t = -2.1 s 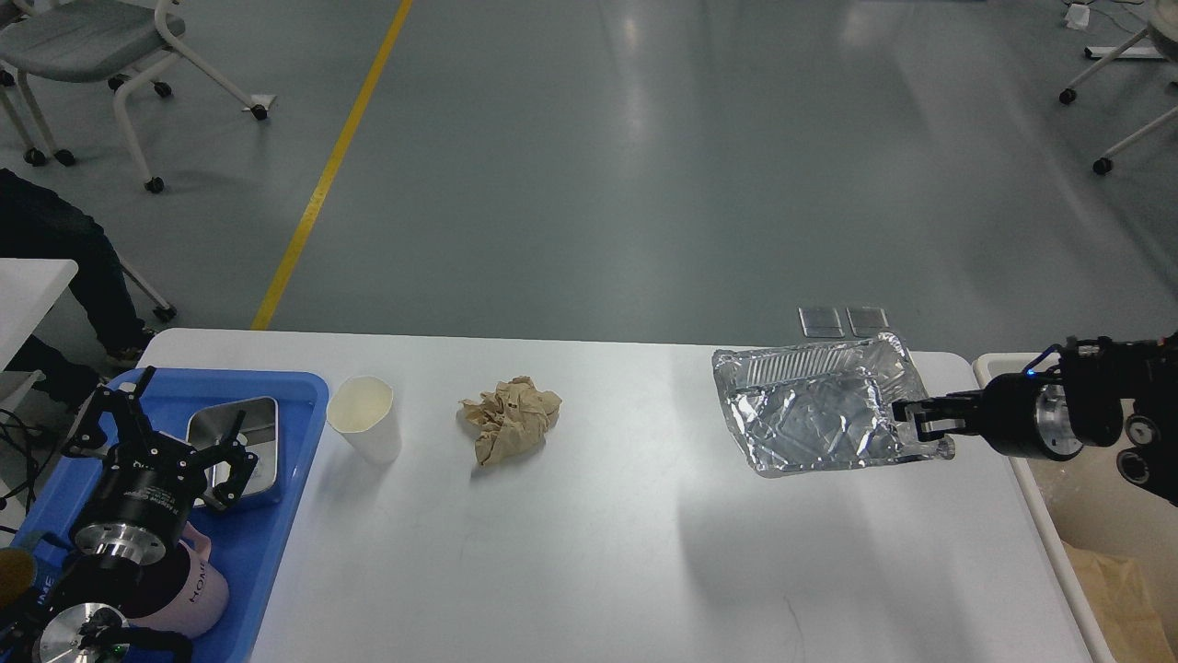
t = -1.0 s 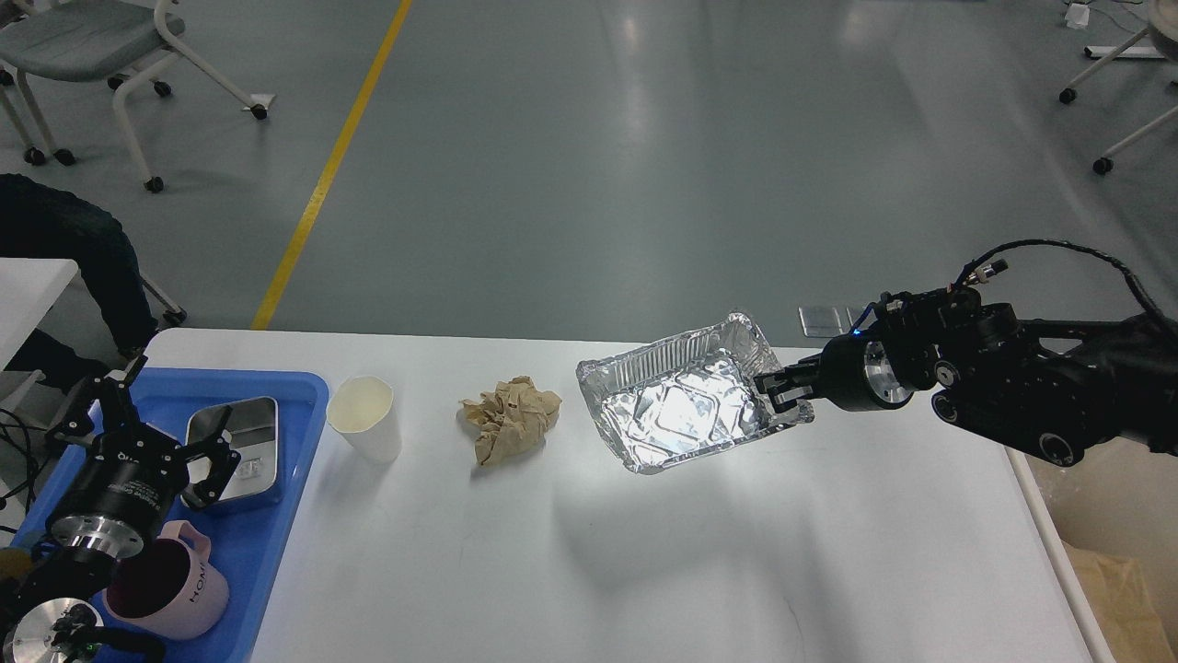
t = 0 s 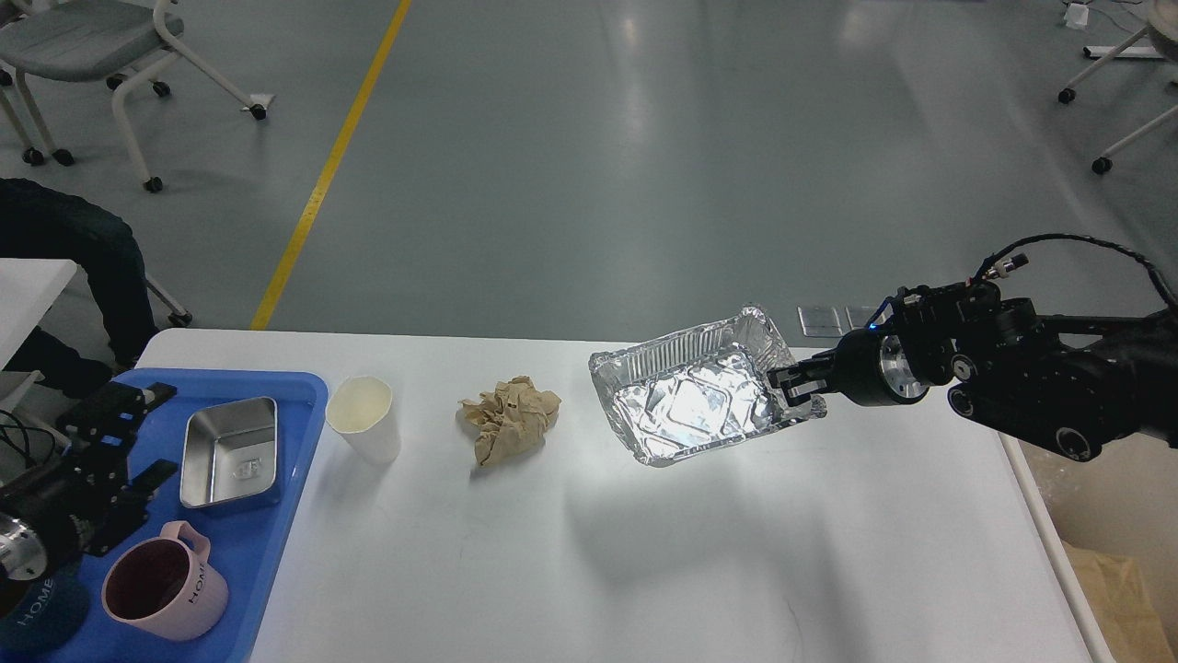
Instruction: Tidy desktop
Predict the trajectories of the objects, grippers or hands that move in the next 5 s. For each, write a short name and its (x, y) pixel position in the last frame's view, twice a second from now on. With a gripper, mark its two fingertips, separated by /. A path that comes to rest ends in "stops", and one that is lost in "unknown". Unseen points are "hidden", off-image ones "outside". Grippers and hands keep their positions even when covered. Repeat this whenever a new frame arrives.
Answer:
aluminum foil tray: (701, 387) (699, 387) (708, 381) (712, 378) (716, 374) (722, 368) (718, 364) (718, 361) (719, 362) (720, 364) (687, 381)
white paper cup: (366, 420) (366, 420) (366, 420) (366, 420) (366, 420) (366, 420) (366, 420) (370, 417) (385, 414) (333, 390) (315, 304)
robot's left gripper: (166, 389)/(167, 459) (64, 355)/(38, 422) (102, 286)/(71, 344) (58, 302)/(12, 358) (228, 329)/(182, 371) (314, 386)/(266, 423) (331, 405)/(297, 428) (347, 406)/(330, 418) (346, 416)/(346, 416) (315, 395)/(315, 395) (241, 296)/(241, 296)

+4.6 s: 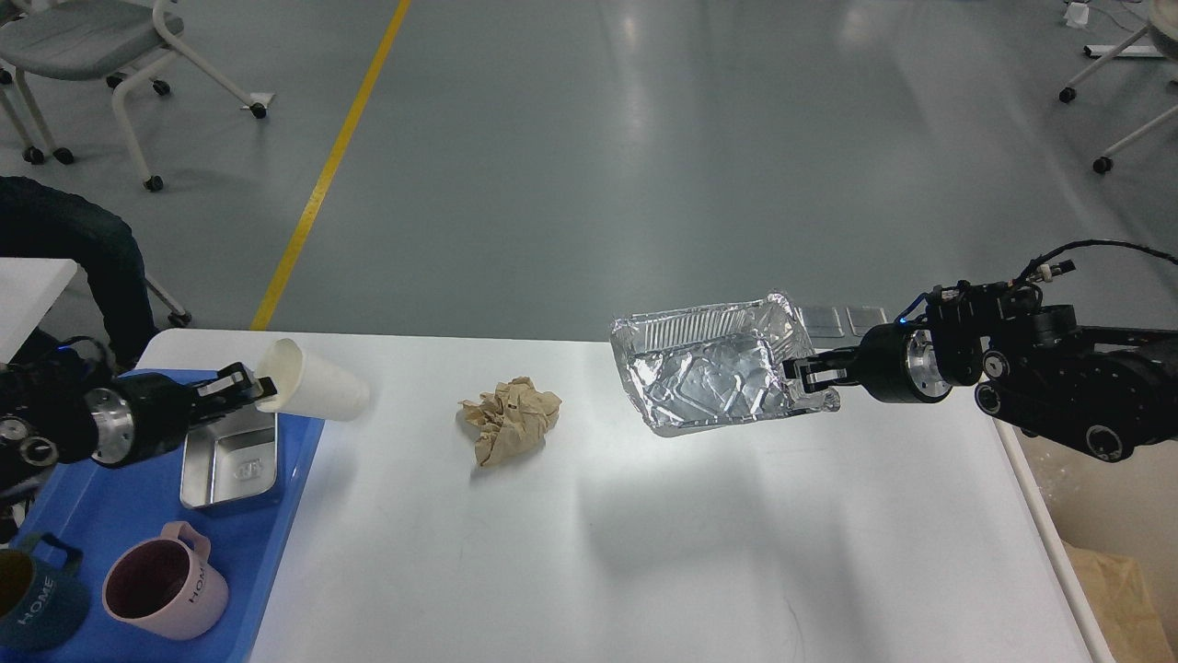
aluminum foil tray: (720, 365) (676, 386) (661, 397) (654, 397) (652, 390) (652, 388) (654, 387) (666, 388) (676, 385) stops
white paper cup: (311, 381) (316, 279) (447, 267) (604, 292) (672, 327) (674, 344) (688, 355) (716, 360) (722, 359) stops
robot's left gripper: (277, 385)/(277, 385) (260, 272)/(260, 272) (419, 227)/(419, 227) (585, 288)/(584, 288) (652, 310)/(651, 310) (645, 320)/(641, 319) (671, 320)/(608, 305) (628, 200)/(564, 211) (371, 170)/(325, 213) (132, 277)/(84, 330) (80, 315)/(30, 369)
robot's right gripper: (780, 366)/(780, 366) (737, 383)/(737, 383) (720, 393)/(720, 393) (718, 388)/(718, 388) (715, 384)/(715, 384) (717, 383)/(717, 383) (718, 382)/(718, 382) (730, 382)/(730, 382) (740, 378)/(740, 378) stops

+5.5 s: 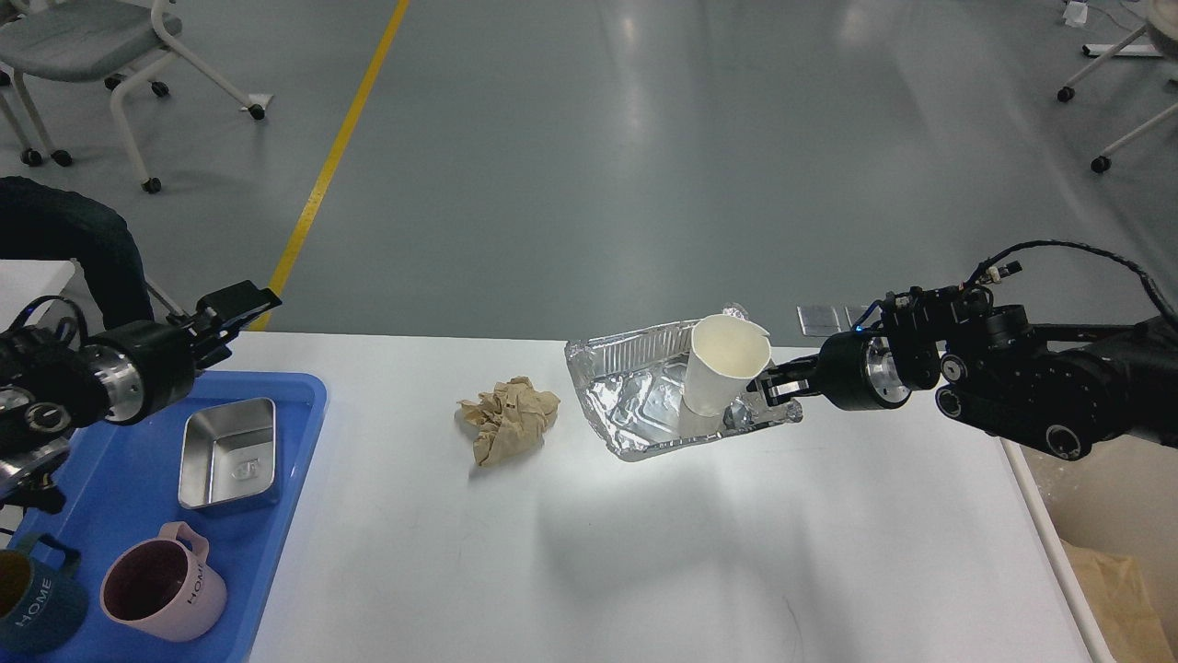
crumpled brown paper: (510, 420) (510, 420) (510, 420) (510, 420) (510, 419) (512, 418) (475, 377) (368, 335) (284, 304) (378, 271) (557, 299)
robot's left gripper: (259, 294)/(212, 342) (409, 335)/(354, 353) (490, 403)/(433, 394) (521, 406)/(464, 398) (523, 422)/(482, 413) (501, 433)/(501, 433) (478, 366)/(478, 366) (350, 344)/(350, 344) (248, 312)/(248, 312) (425, 255)/(424, 255) (551, 308)/(549, 308)

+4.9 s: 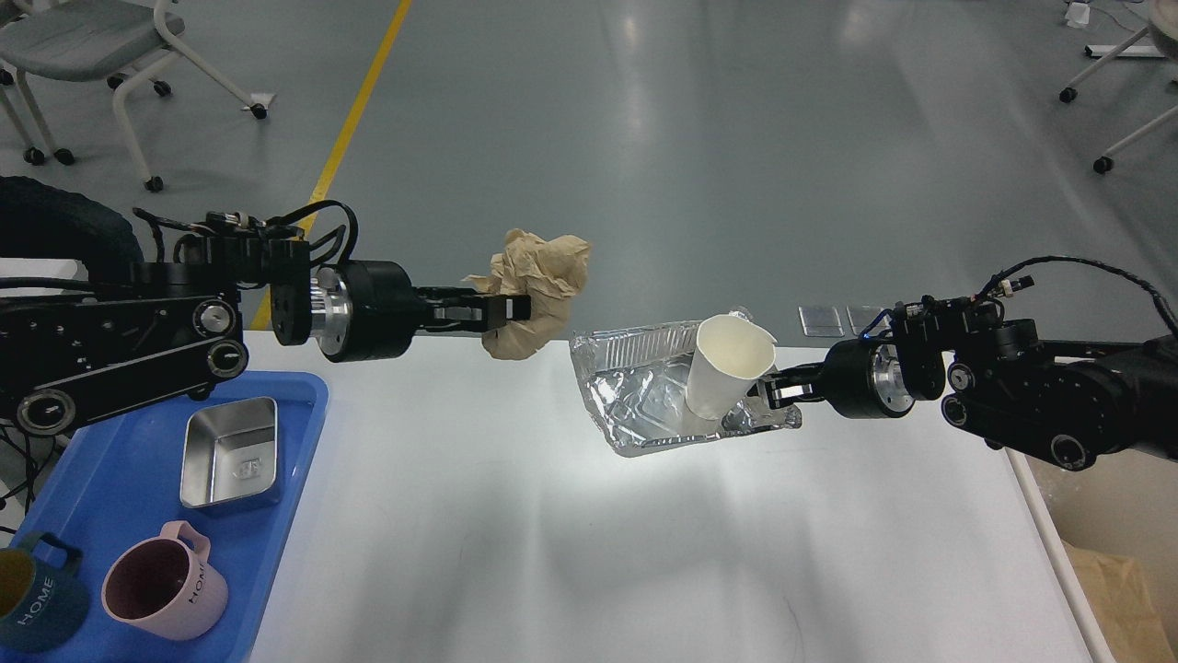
aluminum foil tray: (681, 383) (685, 381) (689, 381) (717, 379) (864, 358) (1026, 387) (1144, 436) (1127, 581) (1127, 582) hidden hidden
white paper cup: (729, 367) (731, 361) (736, 361) (770, 365) (919, 352) (1076, 403) (1176, 453) hidden hidden hidden hidden
crumpled brown paper: (532, 291) (625, 324) (644, 355) (678, 372) (829, 342) (995, 373) (1117, 414) hidden hidden hidden hidden
robot's left gripper: (530, 302)/(529, 301) (623, 332)/(617, 330) (637, 344)/(577, 325) (551, 153)/(506, 194) (287, 128)/(328, 200) (205, 235)/(272, 287) (225, 248)/(292, 298) (223, 250)/(288, 300) (209, 237)/(272, 292) (175, 253)/(248, 303) (149, 277)/(228, 323)
robot's right gripper: (741, 384)/(741, 384) (743, 380)/(743, 380) (742, 379)/(742, 379) (777, 382)/(777, 382) (920, 377)/(920, 377) (1089, 432)/(1089, 432) outside outside (1121, 272)/(1125, 338) (995, 137)/(931, 198) (904, 207)/(837, 258)

